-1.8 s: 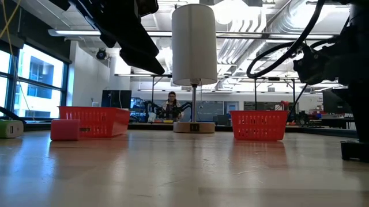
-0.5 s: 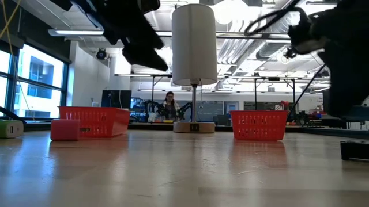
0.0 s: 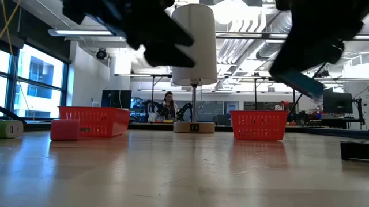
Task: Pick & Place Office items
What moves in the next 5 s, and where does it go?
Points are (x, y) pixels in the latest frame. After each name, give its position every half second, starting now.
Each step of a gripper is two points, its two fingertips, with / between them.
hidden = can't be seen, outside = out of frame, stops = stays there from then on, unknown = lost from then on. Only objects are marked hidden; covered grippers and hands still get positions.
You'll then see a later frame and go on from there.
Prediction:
teal rectangular case: (300, 83) (243, 29) (229, 13) (222, 13) (220, 13) (219, 13) (217, 15) (215, 20) (211, 23) (208, 26) (182, 24)
robot's left gripper: (195, 65)/(194, 45) (219, 46)/(215, 15) (231, 41)/(229, 8) (235, 31)/outside (235, 28)/outside (235, 22)/(234, 8) (234, 29)/(233, 15) (233, 32)/(232, 19) (229, 41)/(229, 29) (222, 46)/(224, 38) (194, 37)/(196, 32)
robot's right gripper: (270, 72)/(274, 79) (226, 14)/(229, 22) outside outside outside outside outside outside/(216, 0) outside outside/(279, 5) (278, 4)/(279, 21)

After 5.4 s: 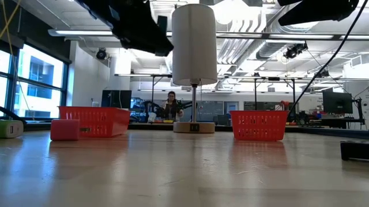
teal rectangular case: (161, 36) (135, 59) (114, 82) (105, 91) (104, 103) (102, 121) (102, 124) (102, 125) (102, 126) (101, 129) (101, 129)
robot's left gripper: (169, 54)/(171, 50) (137, 77)/(141, 76) (109, 95)/(114, 96) (98, 102)/(105, 103) (97, 108)/(103, 109) (97, 119)/(103, 121) (97, 118)/(103, 121) (97, 118)/(103, 121) (97, 119)/(102, 121) (96, 118)/(106, 122) (101, 104)/(112, 104)
robot's right gripper: (278, 3)/(279, 21) (278, 10)/(279, 26) (276, 12)/(278, 29) (277, 13)/(278, 29) (277, 13)/(279, 30) stops

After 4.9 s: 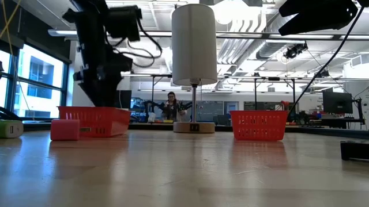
robot's left gripper: (100, 107)/(111, 108) (102, 92)/(110, 89) (95, 84)/(104, 78) (77, 76)/(88, 64) (24, 81)/(37, 61) outside outside outside outside outside outside
robot's right gripper: (280, 15)/(280, 32) (280, 15)/(280, 32) (279, 14)/(279, 31) (282, 16)/(281, 33) (287, 18)/(283, 38) (285, 11)/(279, 41) outside/(286, 32) outside/(286, 30) outside/(294, 27) outside/(297, 24) outside/(310, 16)

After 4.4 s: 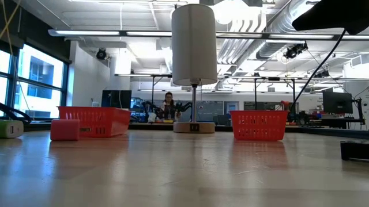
robot's right gripper: outside/(296, 25) outside/(305, 18) outside/(334, 5) outside/(341, 20) outside/(343, 20) outside/(343, 18) outside/(343, 18) outside/(344, 18) outside/(346, 18) outside/(351, 19) outside/(361, 15)

